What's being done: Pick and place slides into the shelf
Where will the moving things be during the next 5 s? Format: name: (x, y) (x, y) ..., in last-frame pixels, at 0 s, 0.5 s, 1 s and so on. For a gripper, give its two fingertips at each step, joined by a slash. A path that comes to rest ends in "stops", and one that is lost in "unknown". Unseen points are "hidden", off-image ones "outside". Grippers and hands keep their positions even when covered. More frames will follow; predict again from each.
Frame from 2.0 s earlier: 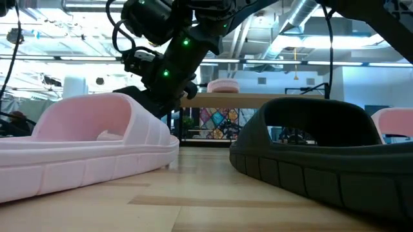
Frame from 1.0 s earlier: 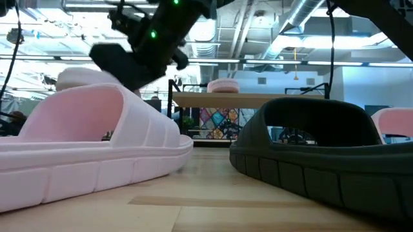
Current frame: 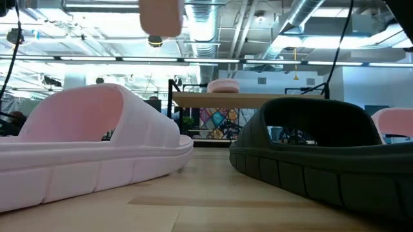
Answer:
pink slide sandal: (161, 8) (202, 6) (236, 6) (266, 8) (273, 27) (269, 54) (264, 73) (261, 77) (258, 79) (256, 83) (254, 86)
robot's right gripper: outside (214, 1)/(214, 1) (243, 3)/(243, 3) outside (273, 25)/(273, 25) (269, 52)/(269, 52) (264, 73)/(264, 73) (262, 75)/(262, 75) (258, 81)/(258, 81) (258, 83)/(258, 82) (255, 89)/(255, 89)

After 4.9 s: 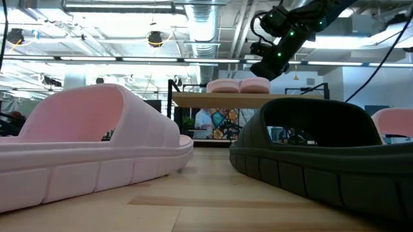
robot's right gripper: (255, 90)/(255, 90) (258, 87)/(260, 87) (258, 87)/(259, 85) (256, 82)/(257, 80) (260, 85)/(261, 83) (258, 84)/(259, 83) stops

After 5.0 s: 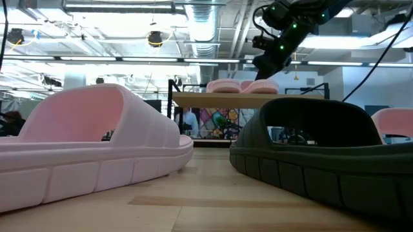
robot's right gripper: (255, 84)/(257, 82) (252, 82)/(256, 81) (248, 73)/(252, 71) (250, 31)/(253, 31) outside outside outside outside outside outside outside

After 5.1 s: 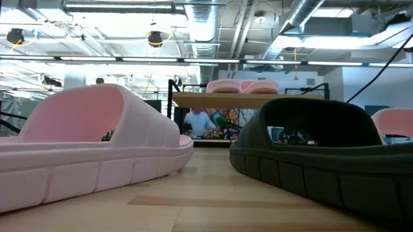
black slide sandal: hidden hidden hidden hidden hidden hidden (84, 38) (133, 48) (169, 56) (195, 70) (199, 111)
robot's left gripper: outside outside outside outside outside (33, 38)/(33, 38) (107, 34)/(107, 34) (153, 49)/(153, 49) (190, 57)/(190, 57) (204, 73)/(204, 73) (205, 102)/(205, 102)

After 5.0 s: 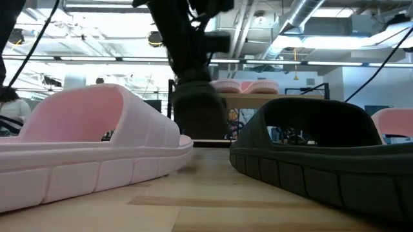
black slide sandal: (199, 111) (196, 119) (191, 135) (191, 139) stops
robot's left gripper: (205, 102)/(205, 102) (198, 111)/(198, 111) (194, 123)/(194, 123) (193, 129)/(193, 129) (193, 130)/(193, 130) (193, 129)/(192, 131) (192, 128)/(191, 134) (192, 126)/(190, 132) (202, 113)/(201, 120) (193, 110)/(191, 116) (200, 74)/(198, 79)

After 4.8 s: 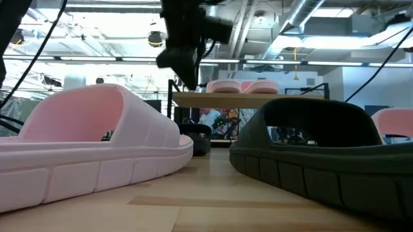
robot's left gripper: (195, 86)/(193, 91) (203, 72)/(201, 77) (172, 82)/(169, 85) (140, 58)/(137, 59) (91, 74)/(85, 77) (102, 79)/(96, 83) (101, 80)/(96, 84) (103, 80)/(98, 84) (105, 77)/(101, 82) (107, 77)/(102, 82) (109, 78)/(105, 82)
robot's right gripper: outside outside outside outside outside outside outside/(268, 6) (305, 22)/(297, 30) (306, 55)/(296, 61) (316, 68)/(303, 72) (322, 70)/(305, 73)

